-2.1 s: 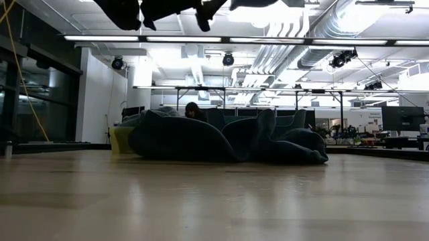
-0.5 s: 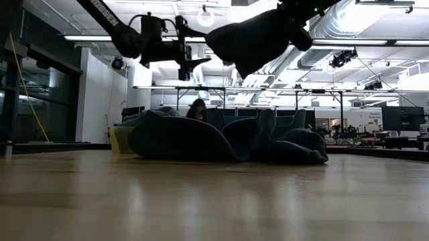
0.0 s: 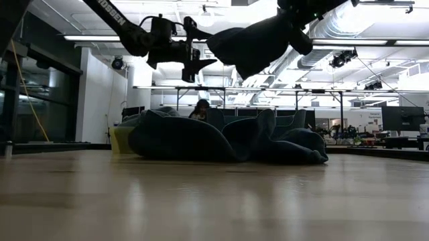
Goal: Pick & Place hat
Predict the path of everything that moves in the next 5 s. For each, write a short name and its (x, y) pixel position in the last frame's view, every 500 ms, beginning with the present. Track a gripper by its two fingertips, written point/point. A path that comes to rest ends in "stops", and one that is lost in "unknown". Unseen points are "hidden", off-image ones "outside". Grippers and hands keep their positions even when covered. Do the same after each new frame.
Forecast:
dark baseball cap: (248, 44) (241, 52) (242, 52) (242, 54) (241, 62) (233, 65) (228, 67) (230, 65) (236, 59) (239, 56) (239, 56)
robot's left gripper: (217, 59)/(218, 37) (222, 53)/(223, 33) (224, 47)/(224, 46) (225, 48)/(225, 48) (224, 48)/(224, 48) (223, 43)/(223, 43) (223, 43)/(223, 43) (225, 43)/(225, 43) (234, 33)/(234, 33) (238, 31)/(238, 31) (238, 30)/(238, 30)
robot's right gripper: (260, 37)/(260, 37) (253, 43)/(253, 43) (254, 44)/(254, 43) (252, 44)/(251, 42) (255, 47)/(253, 39) (266, 40)/(267, 39) (268, 45)/(276, 57) (267, 53)/(271, 69) (272, 59)/(276, 75) (267, 54)/(270, 70) (253, 49)/(255, 64)

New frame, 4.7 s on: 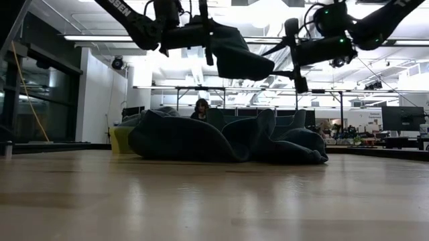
dark baseball cap: (238, 56) (239, 57) (241, 58) (244, 61) (247, 67) (250, 77) (251, 87) (248, 96) (245, 105) (248, 112) (254, 115)
robot's left gripper: (238, 30)/(238, 30) (237, 31)/(237, 31) (238, 37)/(238, 37) (238, 43)/(238, 31) (227, 50)/(225, 31) (215, 55)/(213, 36) (215, 47)/(210, 27) (221, 38)/(216, 17) stops
robot's right gripper: (261, 56)/(264, 72) (253, 49)/(254, 62) (255, 56)/(255, 57) (257, 59)/(257, 60) (262, 65)/(262, 65) (265, 68)/(265, 68) (267, 78)/(268, 78) (257, 91)/(257, 91) (253, 98)/(254, 98) (254, 95)/(257, 103) (256, 93)/(260, 104)

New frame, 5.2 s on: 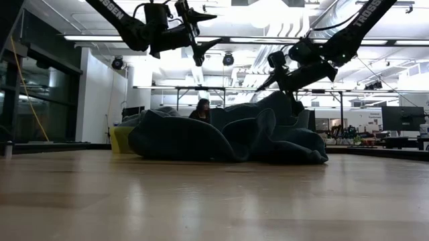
robot's right gripper: (256, 91)/(260, 102) (263, 89)/(268, 100) (278, 91)/(285, 100) (283, 77)/(288, 84) (278, 87)/(278, 87) (266, 88)/(266, 89) (280, 71)/(280, 71) (301, 70)/(301, 70) (312, 103)/(312, 103) (291, 103)/(296, 110) (276, 101)/(287, 115)

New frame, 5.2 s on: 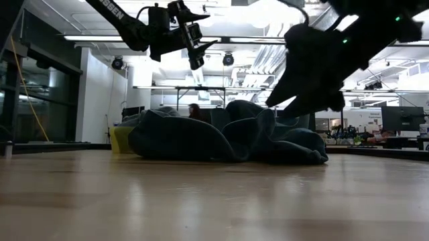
dark baseball cap: (280, 139) (278, 142) (278, 142) (278, 142) (278, 142) (272, 129) (258, 100) (266, 63) (288, 32) (294, 23) (292, 25)
robot's left gripper: (217, 40)/(210, 16) (217, 40)/(210, 17) (217, 40)/(210, 17) (217, 40)/(210, 17) (217, 40)/(210, 17) (217, 40)/(210, 17) (217, 40)/(211, 17) (221, 38)/(216, 14) (237, 26)/(232, 0) (250, 22)/(246, 1) (257, 26)/(253, 7)
robot's right gripper: (268, 105)/(279, 118) (253, 126)/(268, 140) (243, 116)/(260, 137) (241, 120)/(256, 137) (246, 126)/(250, 130) (246, 110)/(247, 111) (257, 52)/(258, 53) (271, 18)/(272, 19) outside outside outside

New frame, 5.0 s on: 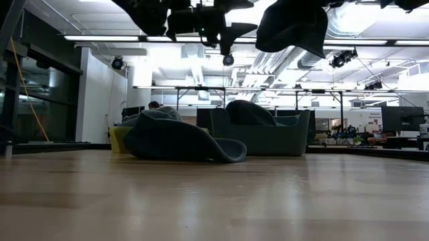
dark baseball cap: (292, 25) (284, 27) (276, 28) (267, 29) (267, 34) (266, 39) (265, 40) (259, 37) (246, 34) (244, 32) (243, 31)
robot's left gripper: (257, 26)/(253, 7) (256, 35)/(252, 17) (258, 35)/(253, 17) (248, 43)/(244, 26) (249, 33)/(246, 18) (249, 25)/(249, 24) (250, 27)/(250, 27) (241, 20)/(241, 20) (241, 8)/(241, 8) (240, 5)/(240, 5) (240, 4)/(240, 4)
robot's right gripper: outside outside outside outside outside (266, 2)/(266, 3) outside/(266, 4) (278, 1)/(275, 18) (282, 15)/(283, 37) (294, 22)/(298, 44) (289, 30)/(295, 50)

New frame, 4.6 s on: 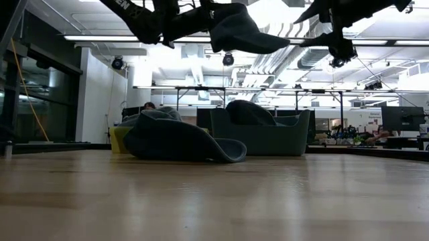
dark baseball cap: (244, 31) (243, 31) (243, 30) (242, 37) (245, 46) (250, 53) (258, 63) (266, 71) (271, 63) (274, 62) (271, 70)
robot's left gripper: (240, 4)/(240, 4) (240, 3)/(240, 3) (240, 3)/(240, 3) (240, 4)/(240, 3) (241, 14)/outside (228, 34)/(224, 13) (220, 41)/(217, 21) stops
robot's right gripper: (294, 24)/(299, 45) (286, 32)/(292, 51) (270, 28)/(274, 47) (271, 33)/(271, 34) (272, 36)/(272, 37) (278, 48)/(278, 48) (287, 45)/(287, 45) (298, 53)/(298, 54) (301, 35)/(301, 36) (308, 38)/(308, 38) (302, 52)/(302, 53)

